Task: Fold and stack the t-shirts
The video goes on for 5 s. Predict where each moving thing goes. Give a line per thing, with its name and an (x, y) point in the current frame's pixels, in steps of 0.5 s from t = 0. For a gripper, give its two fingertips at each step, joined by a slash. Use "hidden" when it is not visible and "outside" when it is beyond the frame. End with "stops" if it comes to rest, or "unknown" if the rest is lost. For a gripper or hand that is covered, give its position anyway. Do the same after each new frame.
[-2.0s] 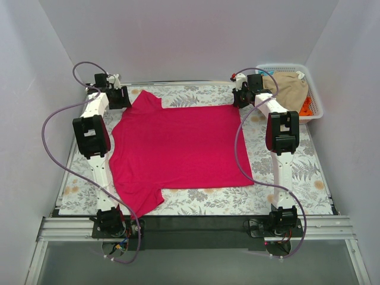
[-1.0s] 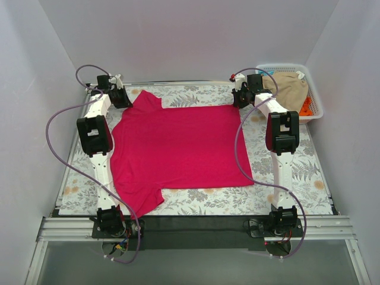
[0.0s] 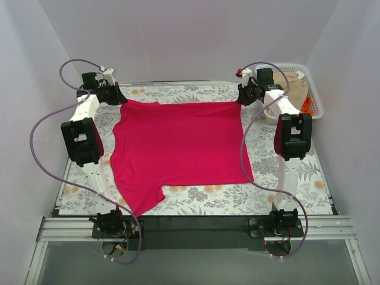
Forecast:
crimson t-shirt: (176, 147) (176, 150) (176, 153) (177, 156) stops
robot's left gripper: (127, 100)/(128, 100) (125, 104)/(126, 104) (126, 113)/(127, 113) (126, 122)/(127, 122) (127, 134)/(128, 134) (126, 138)/(127, 138) (125, 144)/(128, 145) (118, 114)/(125, 115) (126, 123)/(133, 123) (130, 123)/(133, 123) (132, 128)/(133, 128)
robot's right gripper: (238, 102)/(239, 101) (241, 105)/(241, 104) (241, 111)/(241, 110) (241, 115)/(241, 115) (241, 121)/(241, 121) (241, 124)/(242, 123) (241, 133)/(245, 128) (241, 114)/(245, 110) (237, 128)/(241, 124) (237, 131)/(241, 127) (238, 133)/(241, 130)

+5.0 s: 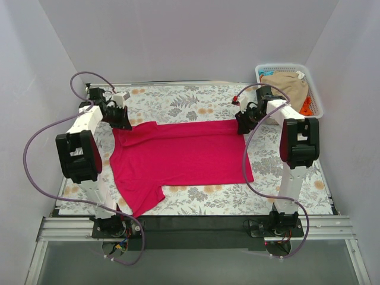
robot's left gripper: (132, 129)/(133, 129) (135, 158)/(135, 158) (133, 154)/(137, 157) (148, 144)/(154, 147) (155, 147)/(156, 147) (161, 159)/(165, 163) (143, 145)/(146, 146) (156, 161)/(159, 163) (154, 153)/(161, 157) (158, 151)/(165, 154) (164, 154)/(165, 155)
robot's right gripper: (238, 134)/(242, 130) (241, 133)/(242, 132) (241, 135)/(243, 132) (240, 132)/(242, 130) (240, 132)/(242, 130) (240, 132)/(242, 130) (232, 130)/(234, 128) (229, 135)/(230, 134) stops

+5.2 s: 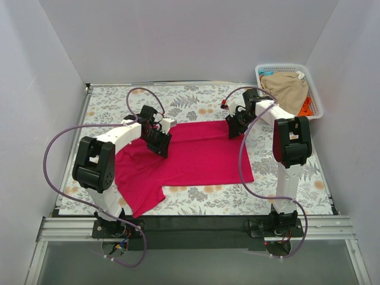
crimson t-shirt: (177, 158) (177, 158) (177, 153) (176, 147) stops
robot's left gripper: (163, 155)/(167, 157) (127, 126)/(133, 126) (122, 134)/(126, 133) (124, 119)/(130, 118) (125, 110)/(133, 112) (127, 155)/(133, 158) (125, 153)/(131, 157) (120, 163)/(126, 168) (119, 171)/(123, 175) (120, 177)/(121, 178) (119, 175)/(123, 180)
robot's right gripper: (229, 138)/(231, 136) (227, 125)/(229, 123) (228, 129)/(230, 128) (228, 121)/(231, 119) (234, 127)/(240, 119) (242, 168)/(244, 160) (246, 176)/(248, 168) (247, 169)/(247, 169) stops

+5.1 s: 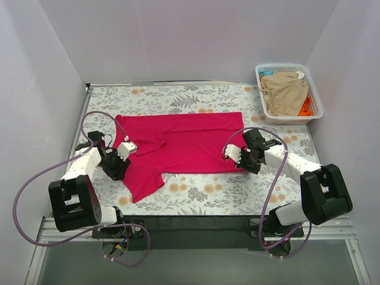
crimson t-shirt: (176, 147) (176, 147) (175, 150) (176, 146) (177, 141) (177, 139) stops
robot's left gripper: (119, 173)/(124, 178) (121, 173)/(123, 175) (119, 178)/(120, 179) (117, 163)/(118, 163) (116, 151)/(117, 151) (116, 143)/(117, 143) (117, 136)/(118, 136) (118, 134)/(119, 135) (119, 133)/(121, 134) (117, 138)/(123, 140) (130, 161)/(136, 165)
robot's right gripper: (249, 171)/(249, 170) (249, 171)/(249, 171) (250, 171)/(251, 170) (250, 158)/(250, 157) (249, 146)/(250, 145) (247, 141)/(247, 140) (246, 139)/(247, 138) (245, 138)/(245, 138) (244, 138)/(245, 135) (243, 134)/(247, 129) (240, 144)/(243, 142)

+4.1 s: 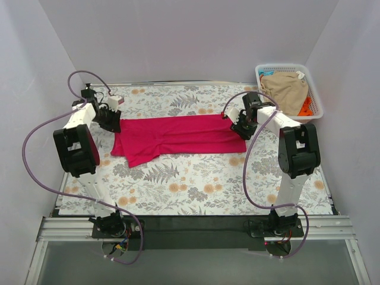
robot's left gripper: (118, 130)/(121, 131) (121, 146)/(127, 149) (132, 161)/(138, 165) (134, 160)/(136, 162) (138, 138)/(139, 138) (140, 120)/(142, 120) (142, 120)/(143, 120) (142, 119)/(143, 119) (134, 133)/(135, 134) (133, 147)/(137, 149) (139, 128)/(143, 129)
robot's right gripper: (243, 139)/(246, 133) (243, 134)/(245, 131) (239, 145)/(242, 142) (239, 148)/(241, 145) (239, 148)/(242, 146) (239, 148)/(243, 145) (238, 141)/(243, 136) (236, 136)/(241, 132) (237, 137)/(242, 132) (236, 138)/(241, 134) (234, 132)/(239, 128)

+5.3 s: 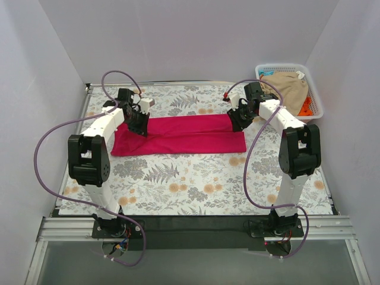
crimson t-shirt: (179, 135) (179, 135) (179, 135) (179, 135) (179, 135) (179, 135) (179, 135) (179, 135) (181, 142) (183, 146) (185, 142)
robot's left gripper: (147, 136)/(148, 136) (146, 139)/(150, 141) (147, 137)/(150, 139) (146, 136)/(150, 137) (148, 137)/(149, 138) (151, 141)/(152, 142) (157, 145)/(160, 145) (149, 134)/(152, 135) (148, 141)/(152, 141) (135, 136)/(141, 136) (138, 147)/(142, 146)
robot's right gripper: (234, 131)/(237, 128) (233, 131)/(237, 128) (234, 132)/(237, 129) (234, 132)/(237, 129) (234, 133)/(237, 130) (234, 133)/(238, 130) (235, 135)/(238, 132) (231, 132)/(234, 129) (227, 139)/(230, 137) (226, 174)/(228, 171) (227, 158)/(229, 155)

